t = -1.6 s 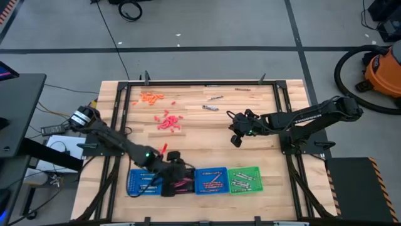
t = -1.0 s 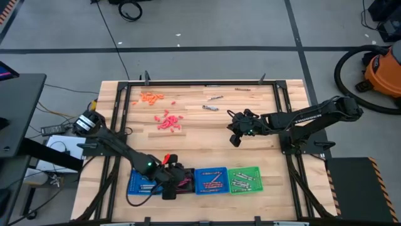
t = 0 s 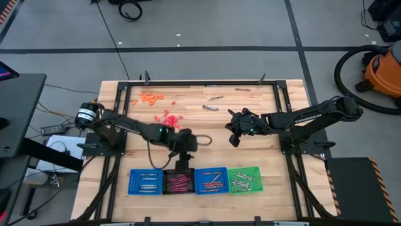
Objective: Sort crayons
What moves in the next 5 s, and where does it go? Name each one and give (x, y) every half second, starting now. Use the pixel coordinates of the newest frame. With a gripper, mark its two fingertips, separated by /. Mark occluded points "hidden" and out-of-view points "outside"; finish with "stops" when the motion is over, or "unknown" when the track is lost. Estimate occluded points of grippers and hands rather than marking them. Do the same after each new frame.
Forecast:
robot's left gripper: (194, 152)/(194, 158) (201, 126)/(200, 132) (197, 111)/(197, 116) (201, 108)/(201, 113) (206, 106)/(206, 111) (205, 108)/(205, 113) (206, 105)/(206, 110) (201, 110)/(201, 115) (194, 117)/(195, 122) (192, 121)/(192, 126) (191, 123)/(192, 128)
robot's right gripper: (225, 127)/(226, 125) (225, 125)/(226, 123) (224, 124)/(225, 122) (224, 122)/(225, 121) (224, 121)/(225, 120) (222, 116)/(223, 115) (220, 110)/(221, 109) (215, 108)/(216, 108) (212, 106)/(212, 106) (213, 110)/(214, 109) (212, 115)/(212, 115)

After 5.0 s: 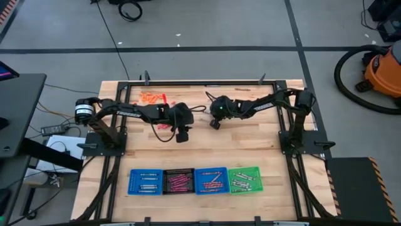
blue crayon: hidden hidden hidden (202, 137) (200, 136) (195, 139) hidden hidden hidden (149, 176) (148, 176)
robot's left gripper: (191, 123)/(192, 128) (197, 129)/(197, 135) (201, 128)/(201, 137) (202, 133)/(202, 139) (200, 136)/(200, 137) (196, 135)/(196, 136) (186, 153)/(186, 154) (164, 173)/(164, 174) (148, 180)/(148, 182) (155, 172)/(154, 179) (175, 152)/(175, 159)
robot's right gripper: (212, 115)/(212, 115) (213, 115)/(213, 114) (213, 116)/(214, 115) (216, 119)/(216, 118) (221, 123)/(221, 123) stops

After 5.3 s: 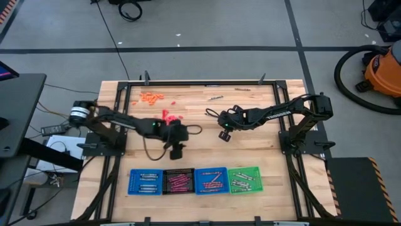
robot's left gripper: (185, 141)/(185, 147) (198, 127)/(199, 135) (205, 113)/(205, 122) (207, 108)/(207, 115) (212, 112)/(212, 118) (211, 112)/(211, 118) (210, 115)/(210, 116) (210, 114)/(210, 114) (204, 115)/(204, 115) (197, 127)/(196, 127) (176, 153)/(176, 154)
robot's right gripper: (223, 123)/(223, 123) (224, 122)/(224, 121) (232, 120)/(232, 119) (228, 117)/(229, 116) (229, 117)/(230, 116) (229, 117)/(229, 116) (229, 117)/(230, 117) (230, 118)/(230, 117) (232, 120)/(233, 119) (235, 123)/(236, 122) (234, 125)/(234, 124)

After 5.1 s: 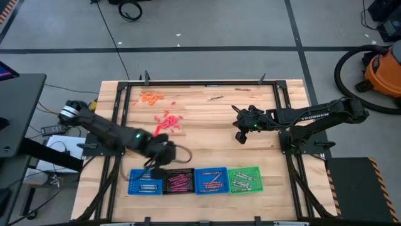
robot's left gripper: (170, 159)/(170, 160) (149, 177)/(149, 178) (149, 176)/(147, 182) (165, 158)/(164, 164) (187, 133)/(187, 138) (200, 111)/(201, 116) (208, 101)/(210, 106) (216, 96)/(218, 101) (217, 95)/(218, 99) (210, 98)/(212, 102) (208, 106)/(209, 111)
robot's right gripper: (233, 124)/(234, 124) (232, 123)/(232, 122) (232, 121)/(232, 120) (231, 120)/(232, 119) (228, 118)/(229, 117) (228, 118)/(228, 118) (228, 117)/(229, 116) (229, 115)/(229, 114) (231, 113)/(232, 112) (227, 105)/(227, 104) (219, 100)/(220, 98)

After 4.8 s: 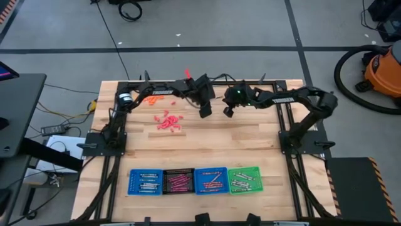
robot's left gripper: (210, 103)/(211, 107) (204, 111)/(205, 115) (195, 117)/(196, 122) (195, 123)/(196, 128) (196, 127)/(196, 132) (196, 120)/(198, 129) (197, 120)/(198, 129) (197, 123)/(198, 127) (196, 125)/(197, 126) (204, 137)/(204, 138) (221, 151)/(221, 153)
robot's right gripper: (223, 101)/(223, 101) (213, 99)/(215, 94) (215, 100)/(217, 96) (219, 104)/(219, 104) (215, 111)/(215, 111) (210, 121)/(210, 121) (205, 126)/(205, 126) (203, 127)/(203, 127) (205, 127)/(205, 124) (226, 120)/(227, 116) (242, 121)/(244, 118)

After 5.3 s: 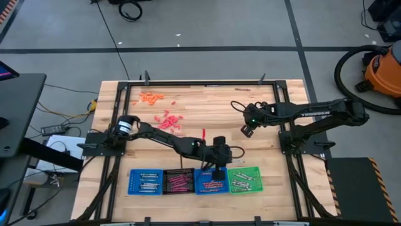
green crayon: (237, 162) (241, 174) (242, 179) stops
robot's left gripper: (230, 159)/(230, 161) (241, 172)/(241, 174) (241, 177)/(241, 181) (240, 166)/(240, 172) (226, 137)/(225, 142) (219, 119)/(218, 124) (220, 118)/(219, 123) (216, 122)/(215, 126) (209, 116)/(208, 121) (203, 116)/(203, 120) (203, 113)/(204, 119)
robot's right gripper: (245, 121)/(248, 118) (244, 116)/(247, 113) (241, 117)/(244, 114) (240, 117)/(243, 113) (245, 106)/(247, 103) (250, 105)/(253, 102) (244, 96)/(246, 94) (238, 91)/(241, 88) (241, 91)/(243, 87) (242, 95)/(243, 93) (240, 97)/(240, 97)

